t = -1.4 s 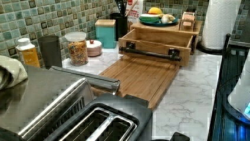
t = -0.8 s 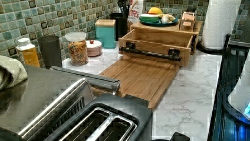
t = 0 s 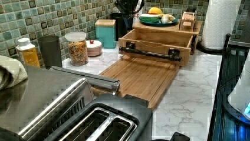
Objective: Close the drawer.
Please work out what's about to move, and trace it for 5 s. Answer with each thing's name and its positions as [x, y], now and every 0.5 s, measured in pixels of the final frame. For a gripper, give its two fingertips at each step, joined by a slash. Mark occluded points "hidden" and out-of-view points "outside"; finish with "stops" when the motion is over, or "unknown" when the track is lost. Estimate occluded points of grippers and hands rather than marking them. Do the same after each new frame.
wooden drawer with black handle: [156, 46] [156, 46] [156, 46] [156, 46] [156, 46] [158, 44] [160, 40] [163, 37] [165, 35] stops
black robot gripper: [129, 30]/[130, 29] [127, 39]/[129, 37] [127, 52]/[129, 50] [140, 62]/[142, 60] [145, 65]/[146, 63] [148, 63]/[150, 61] [151, 57]/[152, 55] [154, 51]/[155, 49] [155, 47]/[157, 45] stops

